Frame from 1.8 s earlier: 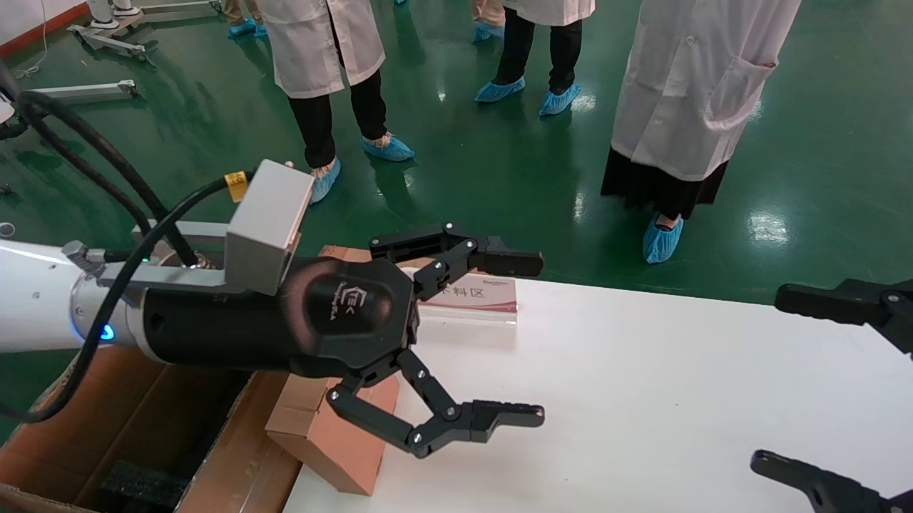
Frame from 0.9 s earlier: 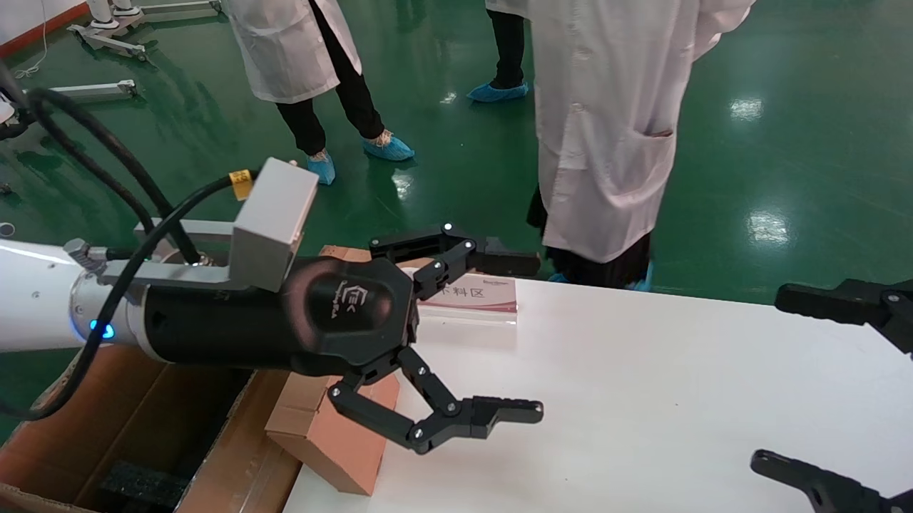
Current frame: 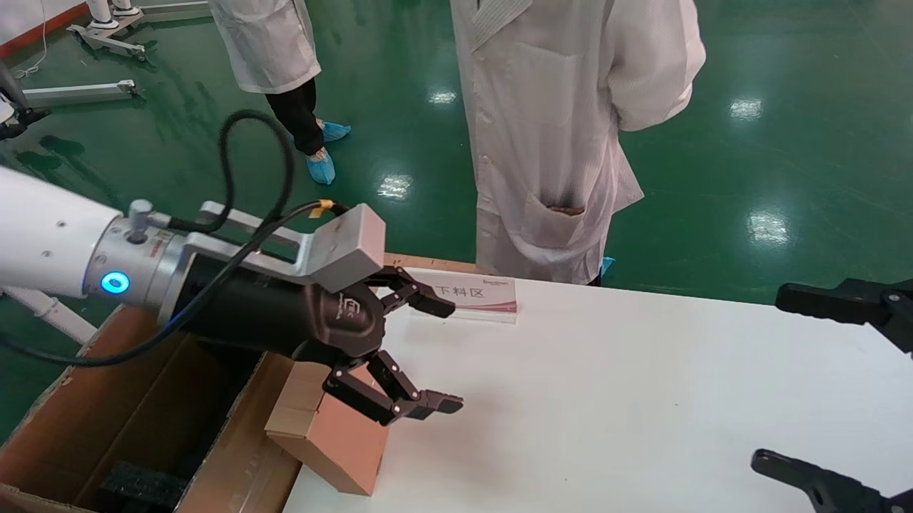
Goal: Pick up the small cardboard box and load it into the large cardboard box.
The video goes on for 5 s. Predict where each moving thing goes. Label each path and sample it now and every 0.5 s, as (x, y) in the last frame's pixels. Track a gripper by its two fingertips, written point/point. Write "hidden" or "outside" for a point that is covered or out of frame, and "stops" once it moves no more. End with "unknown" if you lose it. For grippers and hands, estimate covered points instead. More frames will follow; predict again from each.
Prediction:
robot's left gripper: (456, 386)/(452, 305) (425, 367)/(415, 301) (413, 376)/(399, 315) (387, 376)/(370, 318) (359, 379)/(339, 325) (342, 396)/(320, 342) (337, 410)/(314, 357) (338, 411)/(313, 361) (337, 410)/(312, 361) (336, 408)/(314, 365) (334, 401)/(321, 375)
robot's right gripper: outside/(907, 345) outside/(907, 345) outside/(907, 345) outside/(907, 345) outside/(907, 345) outside/(907, 345) outside/(907, 345) outside/(907, 345) outside/(906, 346) (888, 508)/(890, 354) (860, 457)/(863, 379)

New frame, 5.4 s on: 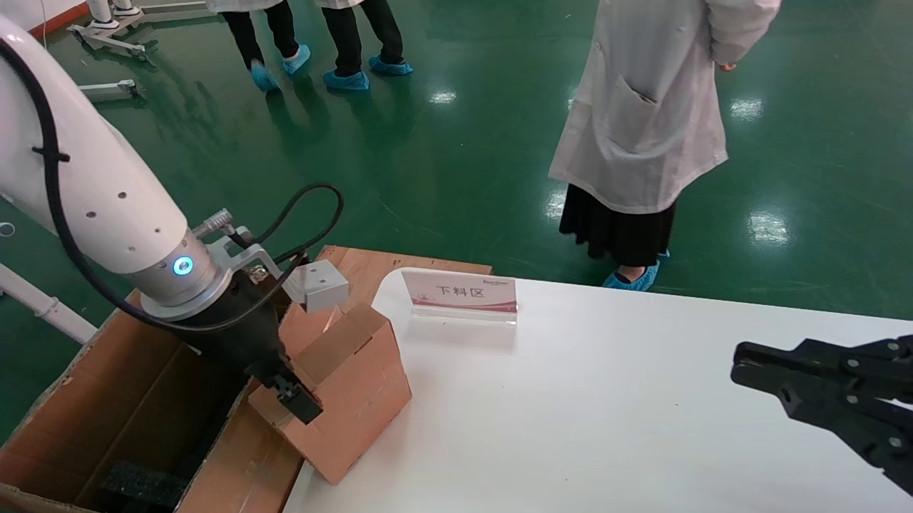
small cardboard box: (332, 390) (318, 270) (280, 105) (140, 68) (78, 181) (71, 335) (80, 348) (88, 361) (87, 346) (83, 324) (80, 330)
robot's left gripper: (336, 381)/(328, 368) (344, 280)/(338, 273) (264, 113)/(256, 106) (114, 60)/(104, 51) (67, 166)/(58, 160) (69, 293)/(61, 287) (52, 310)/(44, 306) (71, 337)/(64, 333) (94, 375)/(88, 371) (87, 335)/(79, 331) (74, 331)/(66, 327)
robot's right gripper: (852, 428)/(853, 400) (851, 418)/(852, 409) (851, 418)/(852, 409) (851, 421)/(852, 406) (856, 446)/(859, 386) (879, 494)/(882, 359) outside/(904, 346) stops

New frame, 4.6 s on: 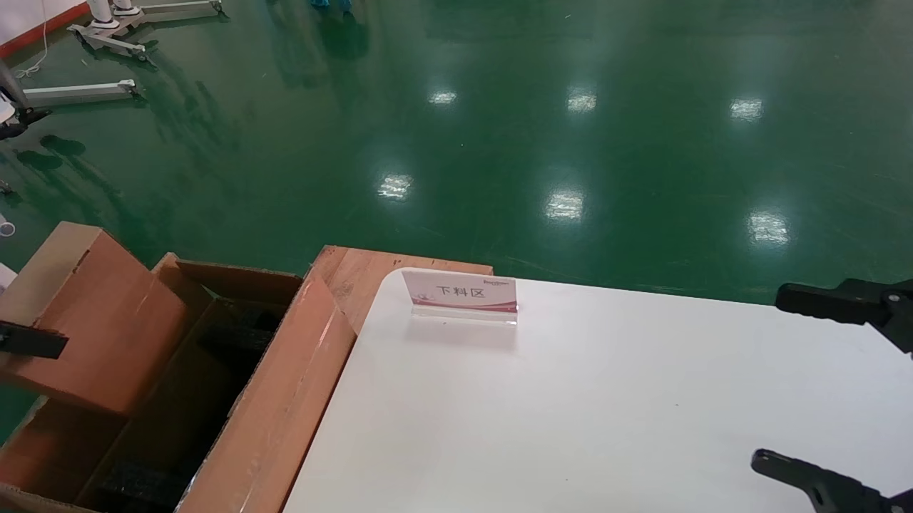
small cardboard box: (83, 319) (79, 333) (76, 346) (79, 354) (78, 367) (76, 378) (110, 390) (153, 401) (195, 412) (204, 417) (204, 421)
robot's left gripper: (80, 329)/(72, 325) (75, 332)/(67, 329) (78, 341)/(70, 337) (76, 351)/(68, 347) (67, 369)/(60, 365) (67, 387)/(59, 383) (72, 401)/(65, 397) (75, 401)/(61, 395) (82, 404)/(48, 389) (138, 341)/(97, 311) (241, 260)/(211, 211)

